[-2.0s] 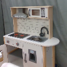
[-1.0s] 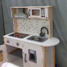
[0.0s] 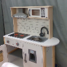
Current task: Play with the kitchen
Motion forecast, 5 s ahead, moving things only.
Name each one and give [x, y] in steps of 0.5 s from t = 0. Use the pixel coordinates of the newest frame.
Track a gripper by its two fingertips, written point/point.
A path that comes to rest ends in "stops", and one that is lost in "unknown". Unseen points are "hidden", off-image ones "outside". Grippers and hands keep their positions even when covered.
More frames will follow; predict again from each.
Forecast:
gripper: outside/[1, 45] [3, 35]/[5, 41] [8, 32]/[9, 38] [11, 30]/[12, 36] [13, 28]/[13, 35] [15, 26]/[14, 33] [16, 24]/[15, 30] [19, 22]/[17, 29] [22, 23]/[19, 29] [24, 25]/[21, 30] [28, 27]/[23, 31]

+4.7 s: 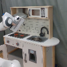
small steel pot: [36, 39] [36, 39] [36, 39] [36, 39] [36, 39] [36, 39] [36, 39] [36, 39] [36, 38] [36, 37] [35, 35]
gripper: [25, 25]/[21, 31] [29, 27]/[24, 32] [31, 30]/[26, 33] [34, 33]/[28, 36] [36, 36]/[30, 38] [37, 36]/[31, 39] [38, 36]/[33, 39] [37, 37]/[32, 40] [37, 38]/[31, 41] [33, 39]/[33, 39] [32, 36]/[32, 36]

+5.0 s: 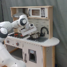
small steel pot: [35, 35] [31, 33] [25, 32] [21, 31] [19, 31] [18, 31] [16, 31] [15, 32] [16, 32] stops
gripper: [32, 36]/[32, 36] [28, 34]/[28, 34] [20, 32]/[20, 32] [17, 32]/[17, 32] [16, 32]/[16, 32] [14, 32]/[14, 32] [12, 32]/[12, 32] [12, 33]/[12, 33] [13, 33]/[13, 33] [15, 30]/[10, 33] [14, 27]/[9, 30]

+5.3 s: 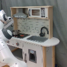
gripper: [12, 26]/[8, 30] [10, 26]/[6, 30] [8, 25]/[5, 29] [8, 24]/[5, 29] [7, 23]/[5, 28] [5, 22]/[4, 27] [3, 21]/[3, 26] [1, 20]/[0, 25] outside outside outside

